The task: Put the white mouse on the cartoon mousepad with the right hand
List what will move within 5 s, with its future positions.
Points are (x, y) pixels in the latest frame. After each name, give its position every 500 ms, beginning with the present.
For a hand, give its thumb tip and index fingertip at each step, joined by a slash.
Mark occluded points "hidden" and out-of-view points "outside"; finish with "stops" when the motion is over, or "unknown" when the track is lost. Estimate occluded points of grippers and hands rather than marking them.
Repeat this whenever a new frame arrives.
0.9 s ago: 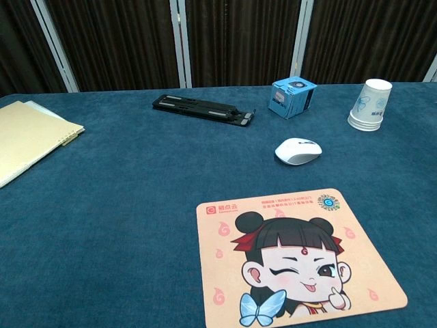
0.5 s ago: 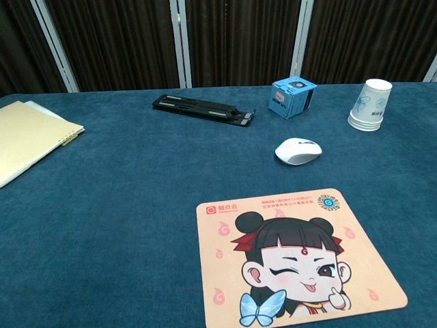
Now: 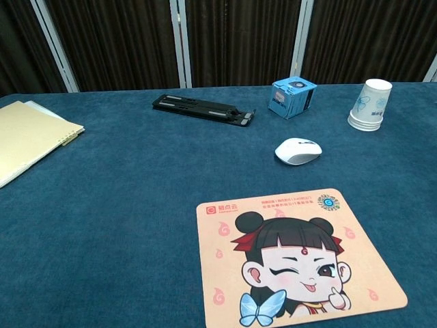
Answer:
white computer mouse: (298, 151) (298, 151) (298, 151) (298, 151) (298, 151) (298, 151) (298, 151) (300, 149) (301, 148) (287, 131) (267, 130)
right robot hand: outside outside (366, 166)/(343, 115) (333, 173)/(314, 129) (310, 159)/(295, 125) (301, 166)/(287, 135) (296, 171)/(284, 140) (301, 163)/(290, 137) (303, 162)/(291, 136) (287, 146)/(275, 118) (273, 149)/(250, 118)

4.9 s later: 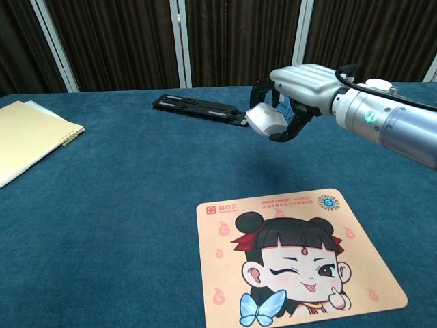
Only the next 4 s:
white computer mouse: (267, 120) (266, 169) (295, 223) (291, 230) (288, 241) (287, 250) (289, 254) (291, 252) (292, 250)
right robot hand: (270, 138)/(252, 108) (282, 191)/(244, 157) (315, 241)/(270, 213) (310, 247)/(268, 221) (307, 255)/(266, 231) (307, 263)/(265, 241) (310, 269)/(271, 250) (319, 260)/(272, 235) (345, 226)/(286, 186)

